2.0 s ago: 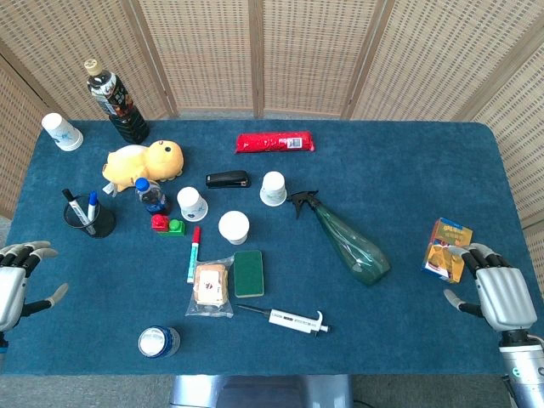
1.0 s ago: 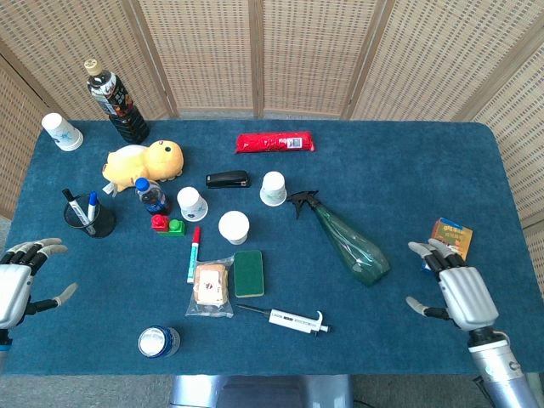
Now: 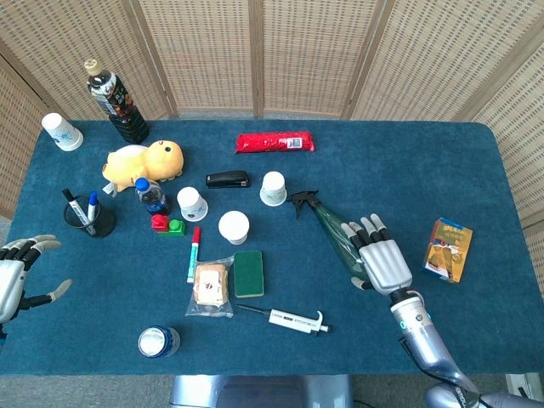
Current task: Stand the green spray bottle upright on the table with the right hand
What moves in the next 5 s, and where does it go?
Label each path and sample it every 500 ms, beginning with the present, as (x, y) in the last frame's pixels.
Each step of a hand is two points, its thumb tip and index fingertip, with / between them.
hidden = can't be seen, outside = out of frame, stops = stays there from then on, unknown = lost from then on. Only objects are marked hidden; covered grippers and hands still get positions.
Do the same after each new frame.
green spray bottle: (348, 243) (357, 231) (365, 222) (366, 221) (366, 221) (366, 221) (367, 222) (366, 225) (364, 222) (364, 209) (369, 200)
right robot hand: (354, 280)/(343, 225) (379, 263)/(369, 211) (398, 248)/(389, 196) (377, 258)/(369, 203) (346, 246)/(338, 194) (333, 237)/(331, 194) (335, 231)/(333, 196) (335, 227)/(335, 197) (333, 216)/(339, 186) (340, 193)/(353, 167) (359, 180)/(377, 157)

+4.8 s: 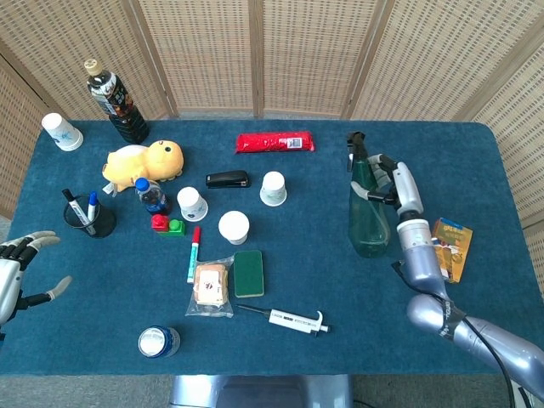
green spray bottle: (366, 205) (373, 194) (386, 190) (397, 197) (403, 205) (408, 211) (411, 212) (413, 214) (415, 217) (417, 218) (419, 219)
right robot hand: (353, 184)/(370, 160) (369, 174)/(388, 152) (386, 173)/(409, 154) (393, 184)/(415, 165) (399, 193)/(423, 174) (404, 200)/(430, 181) (406, 203)/(434, 184) (412, 203)/(440, 186) (424, 207)/(437, 183) (435, 209)/(439, 180) (444, 211)/(450, 181)

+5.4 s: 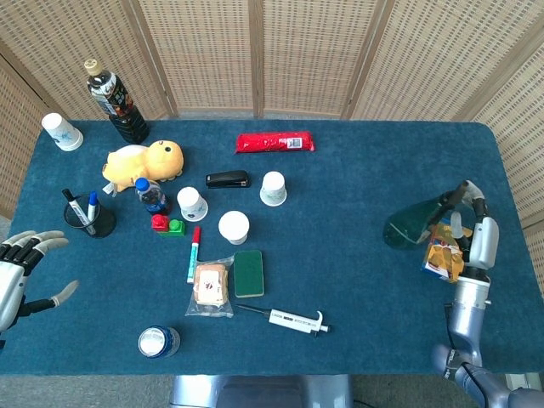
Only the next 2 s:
left robot hand: (77, 282)/(68, 241) (75, 283)/(66, 242) (66, 284)/(56, 246) (49, 290)/(38, 261) (42, 305)/(31, 277)
right robot hand: (456, 214)/(464, 184) (471, 215)/(468, 195) (495, 220)/(499, 205) (506, 236)/(502, 230) (496, 258)/(492, 253)

